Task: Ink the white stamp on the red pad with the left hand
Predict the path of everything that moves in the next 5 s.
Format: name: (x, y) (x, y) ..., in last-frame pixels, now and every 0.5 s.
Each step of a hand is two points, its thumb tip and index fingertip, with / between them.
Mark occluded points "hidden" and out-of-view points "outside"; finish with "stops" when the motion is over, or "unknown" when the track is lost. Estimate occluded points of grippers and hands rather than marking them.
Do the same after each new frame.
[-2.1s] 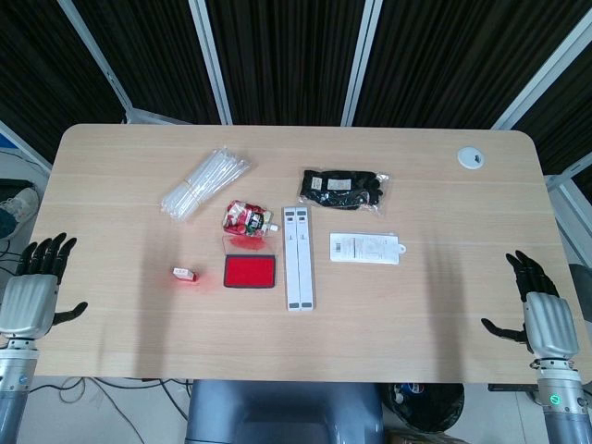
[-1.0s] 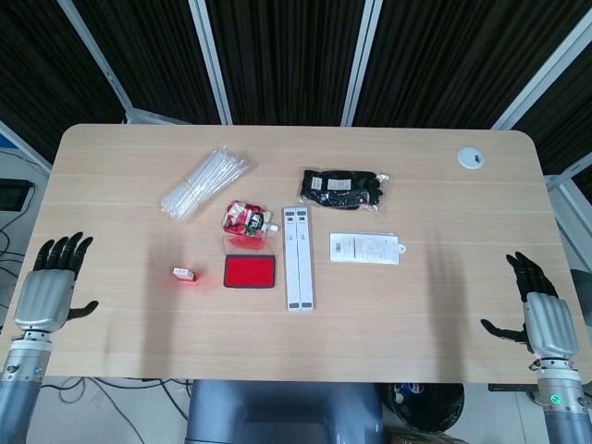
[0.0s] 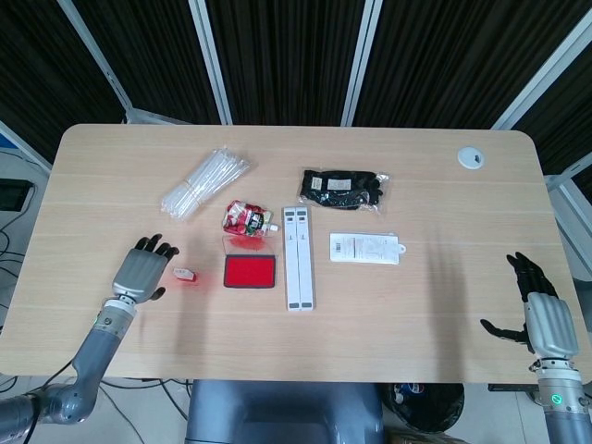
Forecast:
white stamp with red base: (185, 275) (185, 275) (185, 275) (186, 277) (186, 277) (184, 277) (197, 276) (225, 273) (231, 272) stops
left hand: (164, 289)/(178, 251) (173, 286)/(184, 258) (179, 286)/(188, 263) (182, 285)/(190, 266) (184, 285)/(191, 268) (187, 283)/(191, 270) (200, 281)/(202, 269) (228, 277)/(231, 265) (235, 276)/(237, 264) stops

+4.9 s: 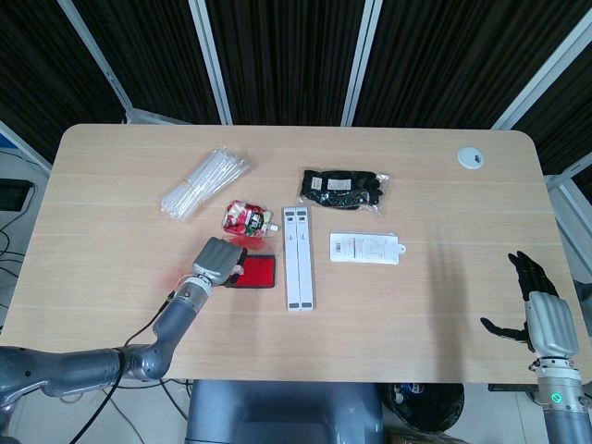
white stamp with red base: (233, 270) (234, 269) (237, 268) (240, 267) (241, 267) (241, 266) (232, 263) (208, 264) (190, 270) stops
left hand: (239, 275)/(240, 263) (239, 274)/(241, 262) (243, 273)/(245, 261) (246, 272)/(248, 261) (246, 272)/(248, 260) (247, 270)/(249, 259) (238, 268)/(241, 255) (213, 270)/(215, 258) (194, 275)/(196, 264) stops

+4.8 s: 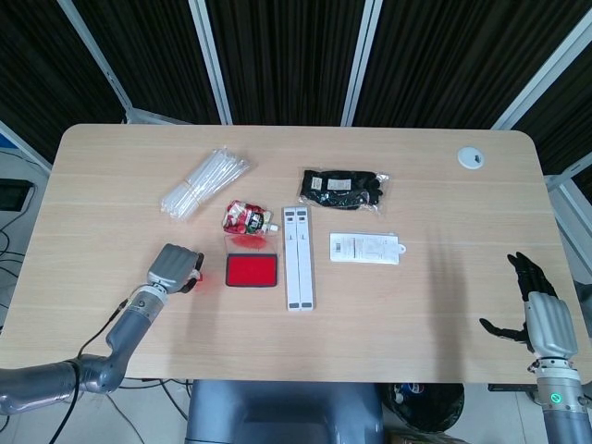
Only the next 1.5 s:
left hand: (195, 279)/(198, 267) (194, 279)/(197, 268) (192, 278)/(198, 265) (187, 287)/(205, 239)

